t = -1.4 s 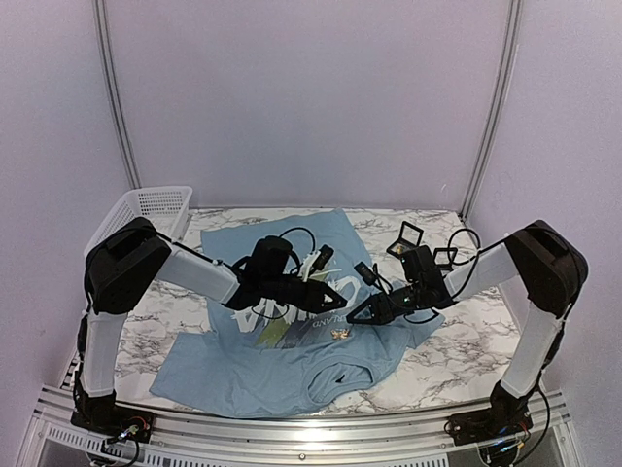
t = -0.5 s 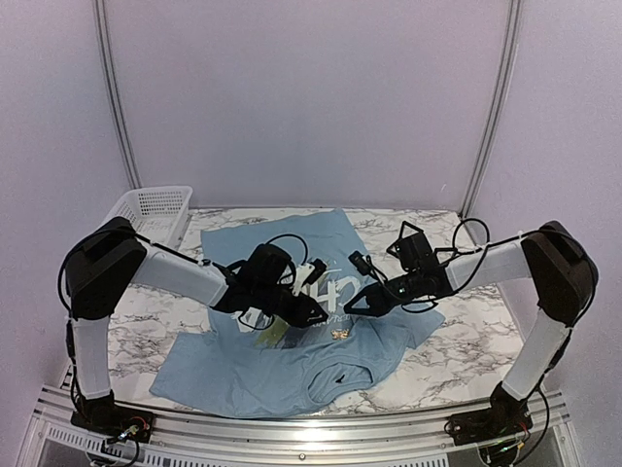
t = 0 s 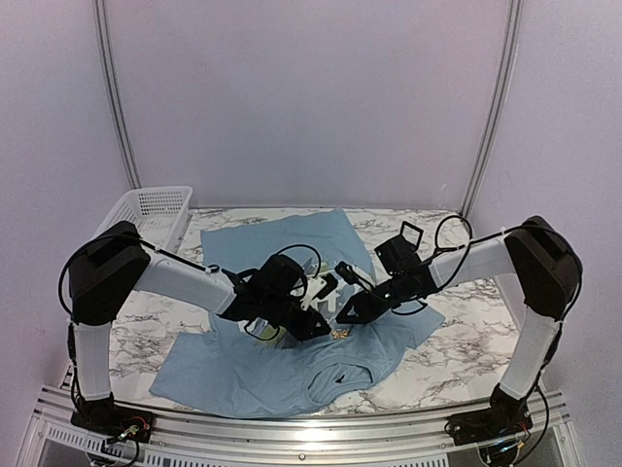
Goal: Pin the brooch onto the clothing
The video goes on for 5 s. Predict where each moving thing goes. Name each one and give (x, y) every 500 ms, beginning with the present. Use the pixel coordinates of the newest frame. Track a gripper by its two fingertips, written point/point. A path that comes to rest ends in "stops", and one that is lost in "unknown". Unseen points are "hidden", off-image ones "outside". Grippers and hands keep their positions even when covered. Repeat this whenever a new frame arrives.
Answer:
small gold brooch: (340, 334) (339, 337) (337, 340) (336, 342) (337, 343) (337, 342) (337, 338) (333, 306) (335, 265) (337, 249) (339, 248)
robot's left gripper: (325, 329)/(329, 332) (328, 334)/(330, 335) (329, 333)/(330, 334) (323, 339)/(325, 342) (325, 348)/(326, 350) (327, 347)/(328, 348) (322, 345)/(324, 349) (316, 335)/(320, 341) (320, 281)/(331, 291) (326, 261)/(336, 272) (336, 253)/(340, 258)
robot's right gripper: (338, 320)/(342, 318) (339, 334)/(342, 332) (334, 340)/(336, 339) (335, 337)/(339, 337) (333, 338)/(338, 339) (328, 340)/(331, 341) (331, 338)/(331, 338) (331, 303)/(332, 303) (334, 261)/(334, 261) (338, 248)/(338, 248) (339, 248)/(339, 247)

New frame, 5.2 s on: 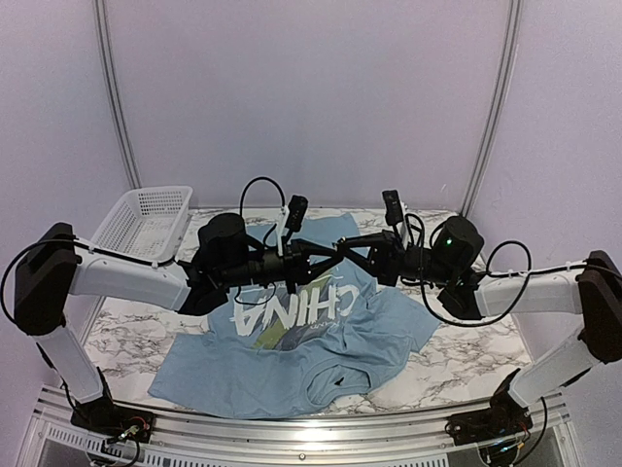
small gold brooch: (339, 248) hidden hidden (336, 244) (339, 249) (342, 256) (341, 256) (342, 256) (342, 256) (344, 261) (348, 270)
robot's left gripper: (340, 256)/(340, 257) (340, 255)/(340, 255) (329, 258)/(329, 258) (324, 254)/(324, 254) (336, 260)/(336, 260) (337, 261)/(337, 261) (337, 261)/(337, 261) (338, 260)/(338, 260) (337, 258)/(337, 258) (330, 258)/(333, 264) (302, 273)/(314, 288)
robot's right gripper: (339, 247)/(339, 247) (338, 259)/(338, 249) (377, 241)/(383, 209) (371, 246)/(372, 220) (357, 258)/(352, 237) (345, 256)/(342, 245) (340, 255)/(338, 249) (338, 254)/(338, 253) (337, 252)/(337, 252) (334, 254)/(334, 254) (346, 262)/(346, 262)

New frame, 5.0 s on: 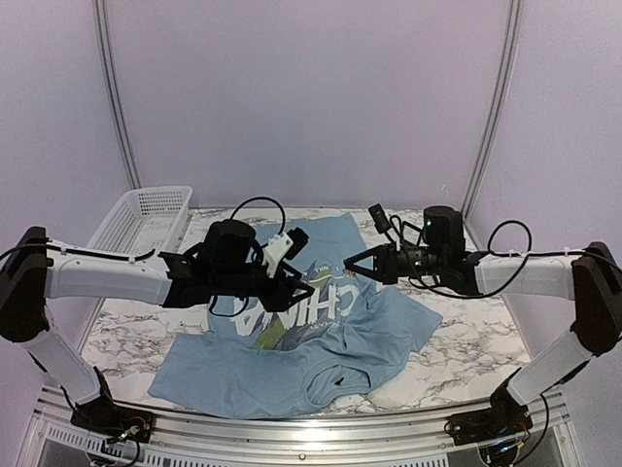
small gold brooch: (349, 272) hidden hidden (345, 311) (343, 313) (340, 314) (337, 316) (340, 320) hidden hidden hidden
robot's left gripper: (300, 277)/(312, 291) (340, 314)/(347, 328) (348, 327)/(354, 341) (335, 324)/(344, 337) (337, 331)/(337, 331) (338, 330)/(338, 330) (338, 329)/(338, 329) (330, 329)/(338, 342) (326, 325)/(334, 338) (326, 321)/(333, 333) (323, 326)/(331, 342)
robot's right gripper: (347, 265)/(347, 265) (350, 293)/(350, 293) (356, 297)/(356, 297) (349, 299)/(350, 299) (341, 302)/(341, 302) (338, 299)/(338, 300) (337, 308)/(337, 308) (339, 313)/(339, 313) (342, 314)/(342, 315) stops

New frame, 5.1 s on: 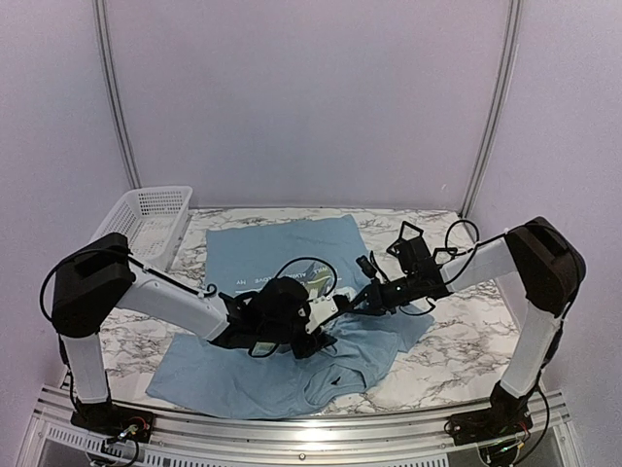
small gold brooch: hidden (341, 296) (331, 301) (330, 302) (332, 299) (340, 281) (340, 279) (338, 281) (336, 284) (312, 307) (294, 329)
robot's left gripper: (325, 323)/(333, 341) (312, 301)/(324, 316) (320, 302)/(327, 311) (322, 304)/(326, 310) (326, 306)/(326, 306) (336, 288)/(336, 289) (338, 286)/(338, 286) (338, 287)/(338, 288) (319, 282)/(331, 297) (281, 322)/(292, 335) (268, 333)/(277, 349)
robot's right gripper: (347, 309)/(348, 309) (345, 301)/(345, 301) (334, 304)/(334, 304) (330, 309)/(330, 308) (332, 307)/(332, 305) (345, 292)/(343, 277) (341, 281)/(339, 270) (336, 276)/(336, 276) (337, 274)/(337, 274) (313, 299)/(313, 299) (288, 323)/(288, 323)

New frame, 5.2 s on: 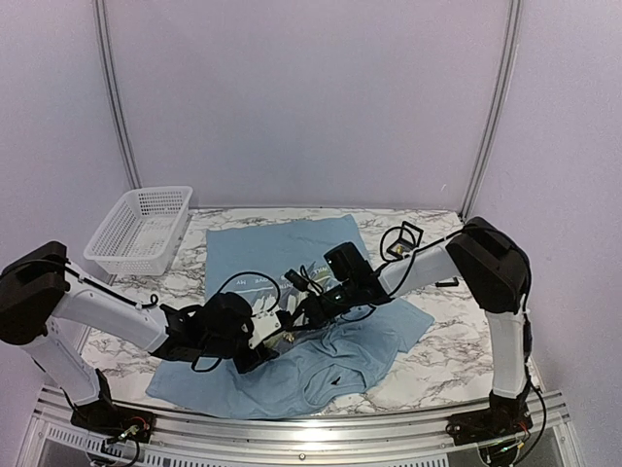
small gold brooch: (289, 337) (285, 335) (283, 335) (285, 347) (283, 348) (284, 351) (285, 352) (286, 351) (287, 353) stops
robot's left gripper: (268, 338)/(276, 355) (270, 347)/(276, 367) (274, 354)/(275, 358) (275, 355)/(275, 355) (274, 352)/(274, 352) (278, 351)/(278, 351) (279, 352)/(279, 352) (278, 347)/(281, 352) (267, 335)/(275, 350) (271, 338)/(277, 353) (272, 356)/(277, 370)
robot's right gripper: (286, 329)/(286, 329) (280, 329)/(280, 329) (279, 332)/(279, 332) (283, 341)/(283, 341) (283, 343)/(283, 343) (282, 350)/(282, 350) stops

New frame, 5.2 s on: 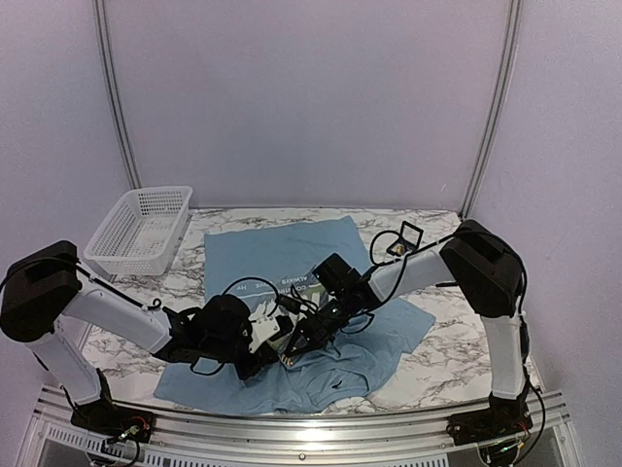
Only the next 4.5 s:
robot's left gripper: (276, 356)/(277, 358) (278, 346)/(281, 352) (279, 331)/(285, 343) (284, 366)/(286, 372) (284, 370)/(287, 379) (271, 339)/(277, 358) (280, 347)/(285, 365) (281, 347)/(285, 362) (285, 347)/(288, 358) (291, 352)/(292, 358)

